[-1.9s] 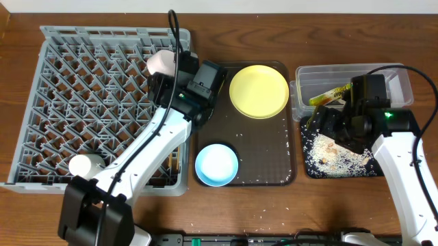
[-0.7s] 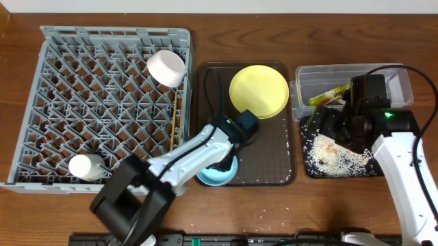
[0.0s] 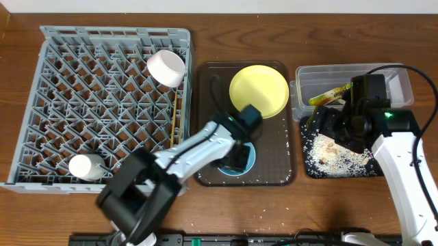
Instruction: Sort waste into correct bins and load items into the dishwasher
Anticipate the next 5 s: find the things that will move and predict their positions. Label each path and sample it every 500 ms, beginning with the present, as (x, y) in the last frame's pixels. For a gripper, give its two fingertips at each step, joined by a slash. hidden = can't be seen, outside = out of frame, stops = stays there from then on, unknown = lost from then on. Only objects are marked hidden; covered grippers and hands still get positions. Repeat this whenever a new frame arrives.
light blue bowl: (235, 156) (236, 158) (237, 160) (213, 127) (216, 124) (219, 123) (228, 125) (217, 112) (149, 86) (101, 72) (107, 81)
robot's left gripper: (225, 165)/(239, 168) (213, 144)/(228, 147) (216, 160)/(218, 160) (172, 112)/(173, 112) (167, 100)/(178, 99) (197, 124)/(208, 122) (205, 130)/(212, 129) (199, 123)/(201, 123) (114, 65)/(116, 65) (81, 77)/(82, 77) (99, 75)/(106, 77)

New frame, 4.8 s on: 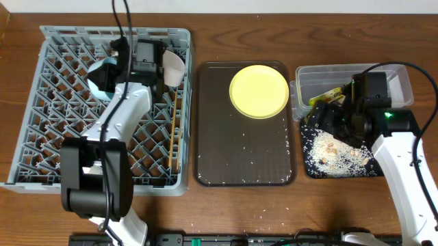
light blue bowl: (103, 79) (114, 85) (131, 101) hidden hidden (138, 100) (138, 100) (138, 100) (138, 100) hidden hidden
yellow plate: (259, 92) (259, 92) (259, 92) (259, 92) (259, 92) (259, 92) (259, 92) (252, 97) (245, 104) (168, 104) (149, 112)
robot's left gripper: (91, 77)/(92, 77) (96, 75)/(108, 79) (113, 87)/(131, 88) (131, 102)/(157, 100) (159, 109)/(188, 111) (208, 93)/(227, 94) (222, 94)/(237, 92) (232, 103)/(233, 103) (213, 97)/(214, 97) (121, 102)/(122, 102) (129, 100)/(130, 100)
robot's right gripper: (307, 117)/(337, 132) (307, 117)/(337, 131) (307, 120)/(337, 135) (290, 120)/(315, 123) (257, 117)/(278, 111) (280, 121)/(310, 122) (285, 127)/(317, 130) stops

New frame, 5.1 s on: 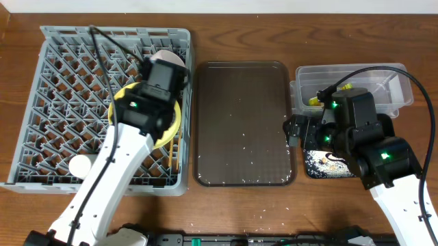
yellow plate: (144, 115) (146, 115) (148, 114) (148, 113) (144, 107) (136, 99) (146, 109) (154, 113) (156, 115) (156, 115) (162, 117)
robot's left gripper: (138, 100)/(142, 100) (100, 110)/(122, 104) (94, 127)/(112, 112) (110, 119)/(121, 110) (121, 123)/(122, 122) (102, 119)/(103, 118) (119, 119)/(120, 119) (127, 117)/(145, 116) (117, 114)/(127, 112) (127, 113)/(133, 111) (147, 111)/(160, 108)

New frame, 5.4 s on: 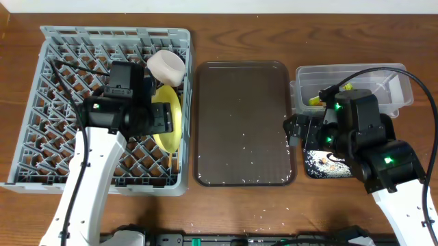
robot's left gripper: (143, 124)/(169, 120) (107, 124)/(145, 118) (100, 131)/(142, 124) (100, 131)/(142, 124) (100, 131)/(141, 124) (100, 131)/(141, 124) (100, 131)/(142, 124) (95, 131)/(137, 123) (77, 136)/(119, 123) (101, 144)/(134, 133) (108, 146)/(138, 136)
robot's right gripper: (285, 124)/(318, 128) (278, 119)/(309, 117) (270, 129)/(301, 121) (297, 128)/(337, 108) (319, 145)/(361, 136) (308, 144)/(346, 136) stops

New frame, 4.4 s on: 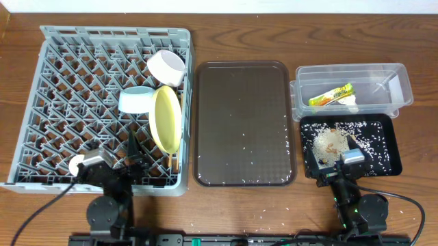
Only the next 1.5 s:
robot's left gripper: (97, 143)/(131, 132) (108, 146)/(138, 136) stops

